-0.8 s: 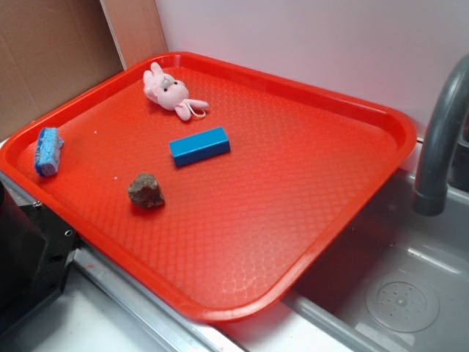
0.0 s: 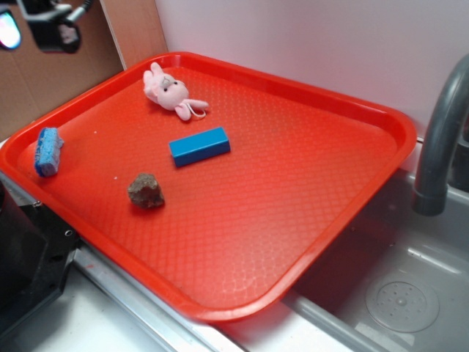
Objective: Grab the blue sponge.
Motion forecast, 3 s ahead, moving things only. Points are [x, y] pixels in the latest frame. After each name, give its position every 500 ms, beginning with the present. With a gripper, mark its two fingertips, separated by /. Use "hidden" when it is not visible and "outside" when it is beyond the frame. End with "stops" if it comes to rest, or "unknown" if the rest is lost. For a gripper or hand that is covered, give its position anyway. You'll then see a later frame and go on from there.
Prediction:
blue sponge: [48, 151] [49, 155] [49, 158] [50, 162] [38, 99] [61, 59] [90, 50]
robot's right gripper: [15, 56]/[65, 60] [30, 110]/[81, 100] [38, 151]/[86, 147] [61, 161]/[97, 161] [40, 108]/[68, 106] [90, 55]/[116, 57] [118, 49]/[142, 56]

